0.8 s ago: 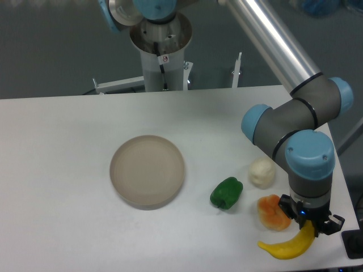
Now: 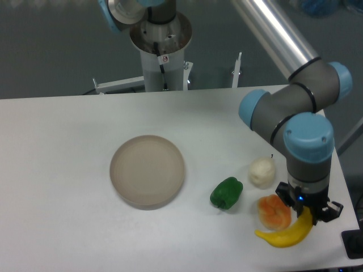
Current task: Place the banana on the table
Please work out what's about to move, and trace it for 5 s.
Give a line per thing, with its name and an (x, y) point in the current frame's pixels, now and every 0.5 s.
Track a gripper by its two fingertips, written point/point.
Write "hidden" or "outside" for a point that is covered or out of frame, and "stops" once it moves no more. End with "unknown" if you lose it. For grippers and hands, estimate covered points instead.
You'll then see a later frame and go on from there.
yellow banana: (289, 233) (277, 199) (265, 164) (254, 129) (247, 129) (241, 129) (242, 134) (242, 138) (243, 140) stops
gripper: (316, 222)/(303, 216) (307, 189)/(295, 184) (292, 154)/(281, 149) (273, 125)/(264, 119) (264, 122)/(257, 115) (258, 129)/(251, 123) (259, 136)/(252, 130) (259, 139)/(251, 132) (264, 141)/(251, 129) (287, 145)/(264, 127) (307, 155)/(279, 139)

